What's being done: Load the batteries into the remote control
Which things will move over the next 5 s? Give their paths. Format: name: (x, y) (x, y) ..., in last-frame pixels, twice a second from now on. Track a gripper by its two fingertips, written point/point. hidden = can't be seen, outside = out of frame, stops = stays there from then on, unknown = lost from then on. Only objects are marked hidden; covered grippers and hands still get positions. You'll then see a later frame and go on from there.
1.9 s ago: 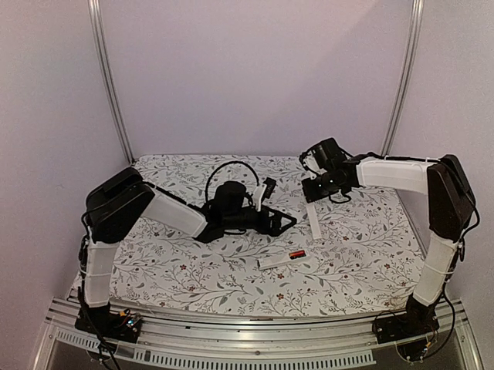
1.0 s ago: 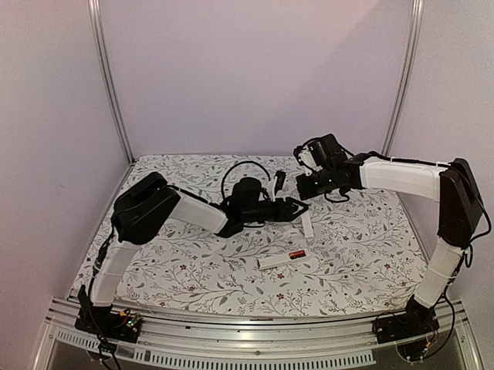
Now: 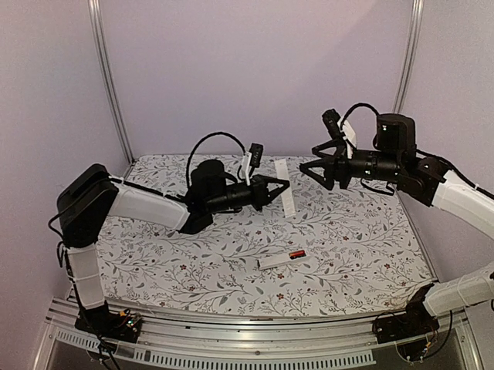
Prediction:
white battery cover: (285, 188) (283, 183) (283, 181) (283, 170) (277, 151) (275, 152) (274, 159) (271, 176) (269, 189) (275, 193) (277, 201)
robot's left gripper: (288, 184)/(288, 184) (287, 176)/(287, 176) (288, 179)/(288, 179) (279, 165)/(290, 189) (267, 135)/(287, 144) (274, 144)/(284, 146) (276, 155)/(282, 160) (281, 179)/(281, 191) (282, 184)/(281, 197) (265, 162)/(268, 197) (241, 182)/(251, 188)
robot's right gripper: (300, 169)/(312, 152) (298, 198)/(299, 179) (286, 197)/(286, 194) (287, 184)/(288, 184) (282, 167)/(282, 167) (280, 169)/(280, 168) (271, 188)/(293, 160) (283, 218)/(284, 177) (272, 220)/(270, 205) (280, 213)/(280, 202) (290, 217)/(292, 207)

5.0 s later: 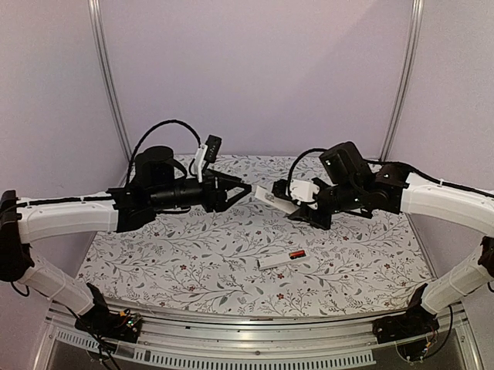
white battery cover: (277, 201) (276, 203) (275, 201) (276, 202) (276, 202) (237, 172) (212, 171) (212, 170) (220, 174) (255, 197) (264, 200)
robot's left gripper: (241, 182)/(251, 188) (249, 194)/(257, 196) (243, 187)/(251, 189) (254, 195)/(259, 196) (256, 195)/(257, 195) (212, 167)/(212, 167) (193, 170)/(193, 170) (192, 169)/(192, 169) (198, 172)/(198, 172) (235, 192)/(235, 192) (246, 193)/(246, 193)
robot's right gripper: (290, 217)/(292, 207) (289, 217)/(290, 207) (290, 214)/(291, 204) (290, 216)/(292, 206) (288, 221)/(291, 196) (286, 249)/(285, 221) (279, 269)/(278, 251) (276, 264)/(276, 256) (270, 251)/(271, 233) (265, 202)/(273, 170) (260, 215)/(265, 192)

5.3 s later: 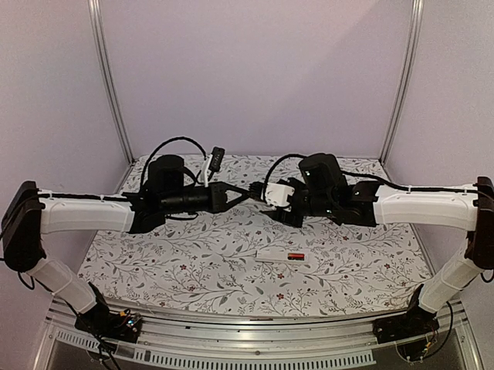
white battery cover: (269, 202) (273, 219) (278, 240) (280, 252) stops
robot's left gripper: (248, 194)/(249, 194) (243, 194)/(254, 195) (211, 188)/(230, 198) (208, 188)/(228, 199) (208, 190)/(228, 201) (235, 211)/(244, 239) (258, 233)/(257, 263) (288, 236)/(284, 267) (291, 247)/(287, 272) (291, 252)/(290, 264) (291, 248)/(290, 268)
robot's right gripper: (263, 213)/(266, 195) (266, 217)/(268, 207) (277, 254)/(278, 246) (276, 257)/(278, 248) (276, 260)/(278, 251) (276, 259)/(277, 249) (276, 257)/(278, 244) (314, 204)/(326, 190) (315, 216)/(329, 203) stops

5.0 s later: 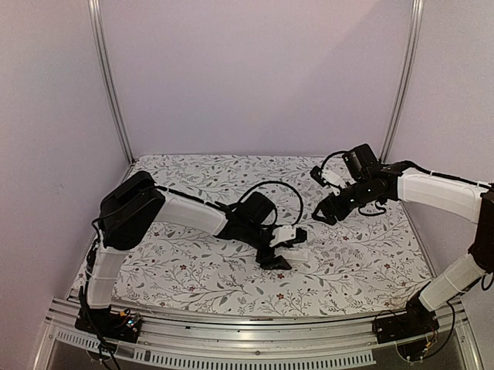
robot's left gripper: (291, 248)/(290, 269) (270, 244)/(269, 271) (263, 242)/(263, 262) (263, 248)/(264, 259) (263, 249)/(263, 259) (262, 248)/(262, 258) (261, 247)/(262, 259) (260, 244)/(260, 262) (258, 242)/(259, 262) (258, 246)/(258, 261) (258, 248)/(258, 261)
robot's right gripper: (313, 217)/(326, 205) (315, 230)/(331, 225) (312, 256)/(327, 257) (311, 253)/(325, 252) (299, 248)/(306, 229) (297, 265)/(298, 243) (296, 259)/(296, 250) (295, 262)/(295, 246) (301, 223)/(305, 216) (326, 247)/(326, 247) (321, 256)/(321, 256)

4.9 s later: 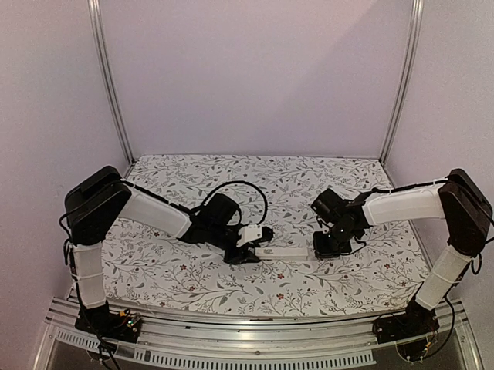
white battery cover: (281, 251) (275, 251) (268, 252) (267, 252) (267, 252) (265, 233) (261, 179) (262, 144) (256, 153) (243, 167) hidden
white remote control: (281, 254) (275, 254) (267, 254) (267, 254) (267, 254) (264, 234) (260, 179) (261, 144) (254, 153) (228, 186) (206, 223)
robot's left gripper: (258, 248)/(258, 261) (258, 248)/(258, 260) (254, 242)/(255, 260) (210, 186)/(226, 201) (187, 179)/(209, 191) (184, 181)/(205, 192) (211, 165)/(225, 193) (257, 149)/(262, 170) (265, 158)/(267, 163) (218, 198)/(225, 200) (201, 229)/(208, 230)
robot's right gripper: (321, 256)/(321, 256) (299, 257)/(299, 257) (307, 241)/(316, 239) (253, 243)/(261, 224) (251, 265)/(253, 249) (248, 254)/(250, 246) (251, 143)/(254, 137) (249, 130)/(250, 124) (249, 135)/(252, 122) (288, 127)/(318, 122) (291, 153)/(322, 146)

